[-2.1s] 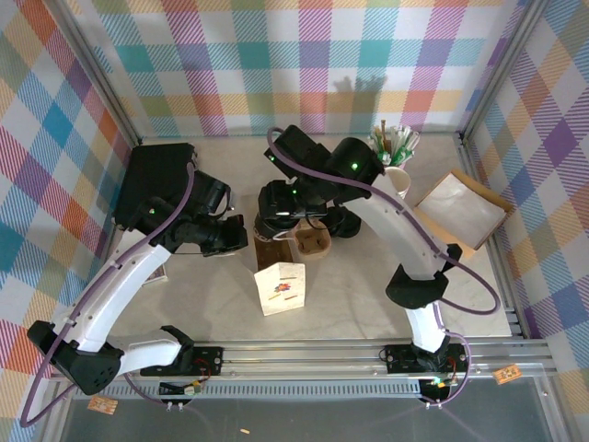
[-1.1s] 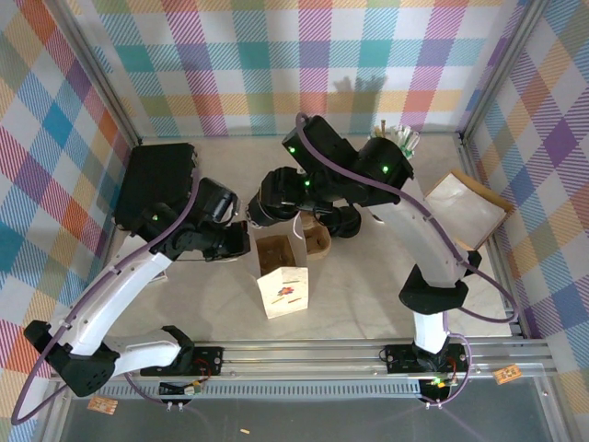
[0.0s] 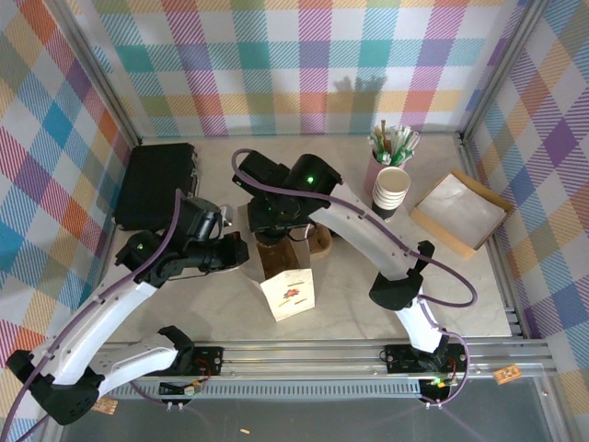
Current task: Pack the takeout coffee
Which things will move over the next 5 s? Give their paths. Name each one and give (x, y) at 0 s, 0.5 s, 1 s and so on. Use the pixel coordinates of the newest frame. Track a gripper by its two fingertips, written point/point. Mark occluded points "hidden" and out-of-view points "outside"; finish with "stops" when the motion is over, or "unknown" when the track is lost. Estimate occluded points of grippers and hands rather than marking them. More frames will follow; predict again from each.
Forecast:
coffee cup with black lid: (270, 235) (274, 241) (273, 245) (268, 248) (269, 251) (269, 251) (267, 252) (266, 257) (268, 262) stops
robot's left gripper: (247, 254)/(247, 254) (246, 262)/(246, 262) (238, 263)/(238, 263) (236, 258)/(237, 258) (236, 261)/(236, 261) (233, 263)/(233, 263) (232, 261)/(233, 261) (231, 260)/(231, 260) (233, 259)/(233, 259) (239, 258)/(239, 258) (246, 260)/(246, 260)
robot's right gripper: (260, 222)/(287, 218) (268, 233)/(294, 225) (263, 228)/(289, 221) (257, 236)/(282, 229) (259, 244)/(283, 236) (260, 243)/(284, 239) (252, 241)/(276, 237) (249, 247)/(274, 242) (254, 261)/(278, 253) (254, 257)/(277, 250) (256, 252)/(279, 246)

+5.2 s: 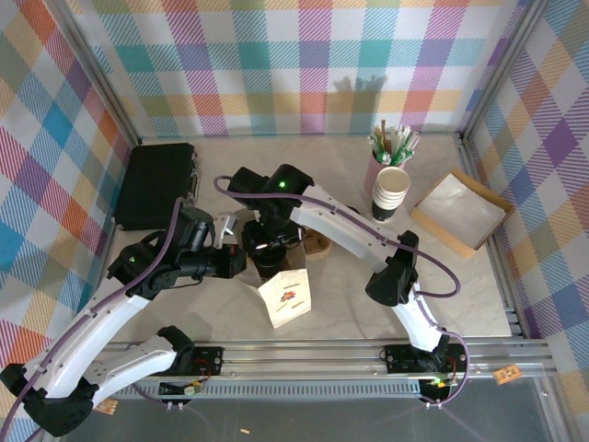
robot's left gripper: (247, 261)/(247, 261) (245, 262)/(245, 262) (235, 264)/(236, 264) (226, 264)/(227, 264) (232, 267)/(238, 267) (232, 273)/(232, 273) (231, 274)/(231, 274) (230, 274)/(230, 274) (229, 273)/(229, 273) (227, 273)/(227, 273) (224, 272)/(224, 272)

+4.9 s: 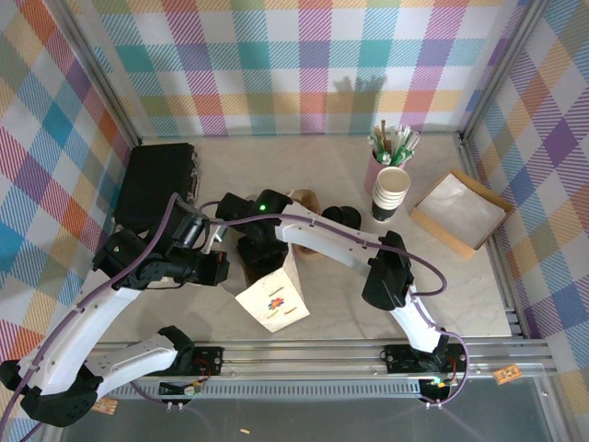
robot's left gripper: (225, 271)/(225, 271) (218, 268)/(231, 271) (219, 267)/(230, 269) (227, 267)/(228, 267) (230, 267)/(230, 267) (229, 264)/(229, 264) (224, 266)/(225, 266) (225, 266)/(225, 266) (229, 262)/(230, 262) (232, 256)/(234, 257) (227, 253)/(244, 256)
robot's right gripper: (256, 258)/(277, 247) (260, 258)/(281, 246) (258, 260)/(283, 245) (257, 260)/(283, 245) (253, 258)/(285, 241) (252, 256)/(285, 239) (239, 257)/(272, 244) (238, 253)/(268, 243) (236, 244)/(266, 235) (240, 237)/(269, 230) (244, 232)/(271, 226)

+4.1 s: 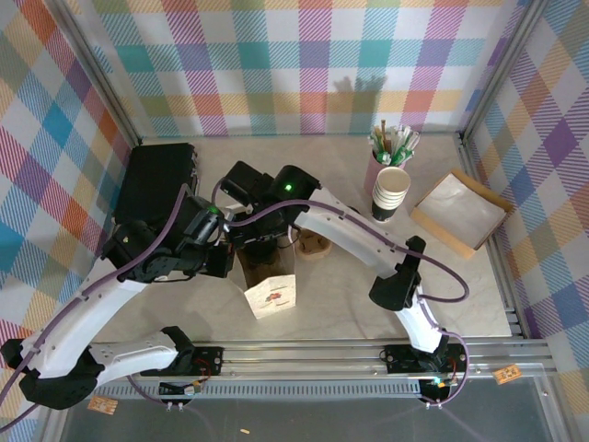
robot's left gripper: (230, 260)/(230, 260) (230, 257)/(235, 258) (221, 252)/(247, 256) (221, 252)/(252, 258) (226, 243)/(254, 249) (229, 207)/(255, 216) (272, 156)/(300, 161) (301, 144)/(327, 145) (293, 140)/(319, 142) stops
robot's right gripper: (236, 242)/(266, 233) (242, 236)/(270, 229) (243, 229)/(270, 223) (234, 193)/(259, 190) (239, 174)/(264, 173) (296, 133)/(321, 137) (392, 137)/(406, 139) (413, 141)/(421, 144) stops

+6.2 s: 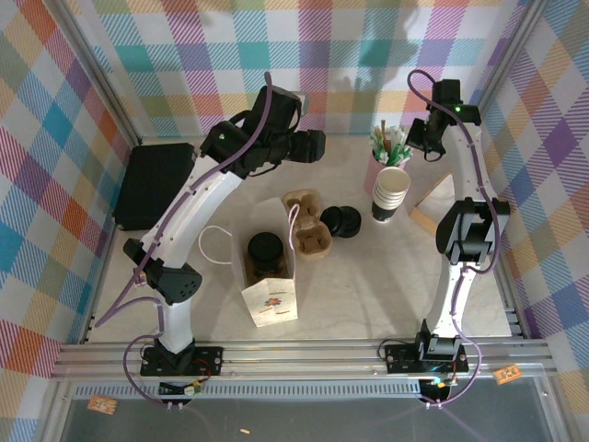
white wrapped straw: (399, 152) (413, 146) (427, 140) (420, 135) (381, 131) (343, 138) (308, 189) (272, 240) (258, 262) stops
robot's left gripper: (290, 139)/(316, 142) (289, 139)/(316, 142) (288, 137)/(314, 141) (284, 140)/(310, 143) (267, 140)/(293, 141) (211, 152)/(241, 149) (183, 173)/(213, 168) (181, 183)/(211, 180) (174, 192)/(204, 189) stops
robot's right gripper: (418, 145)/(419, 145) (429, 135)/(429, 135) (432, 123)/(433, 123) (456, 107)/(457, 107) (431, 105)/(432, 104) (374, 118)/(374, 118) (301, 173)/(301, 173) (264, 223)/(264, 222) (255, 251)/(255, 250) (255, 256)/(255, 256) (255, 261)/(256, 260)

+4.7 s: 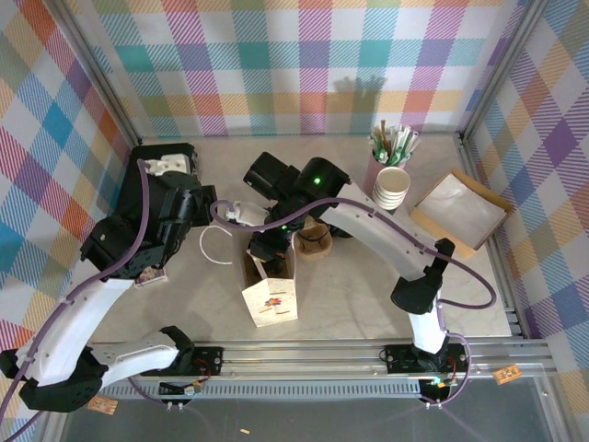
robot's left gripper: (173, 193)/(203, 190) (174, 192)/(205, 191) (178, 189)/(209, 188) (187, 171)/(219, 171) (195, 129)/(229, 130) (281, 116)/(308, 121) (319, 150)/(344, 159) (317, 157)/(341, 166) (305, 157)/(331, 167) stops
robot's right gripper: (256, 257)/(256, 256) (255, 265)/(256, 262) (256, 268)/(259, 256) (253, 256)/(259, 239) (280, 187)/(296, 171) (437, 147)/(460, 153) (441, 210)/(459, 221) (447, 209)/(463, 220) (448, 203)/(462, 213) (448, 213)/(455, 219) (449, 211)/(458, 218)

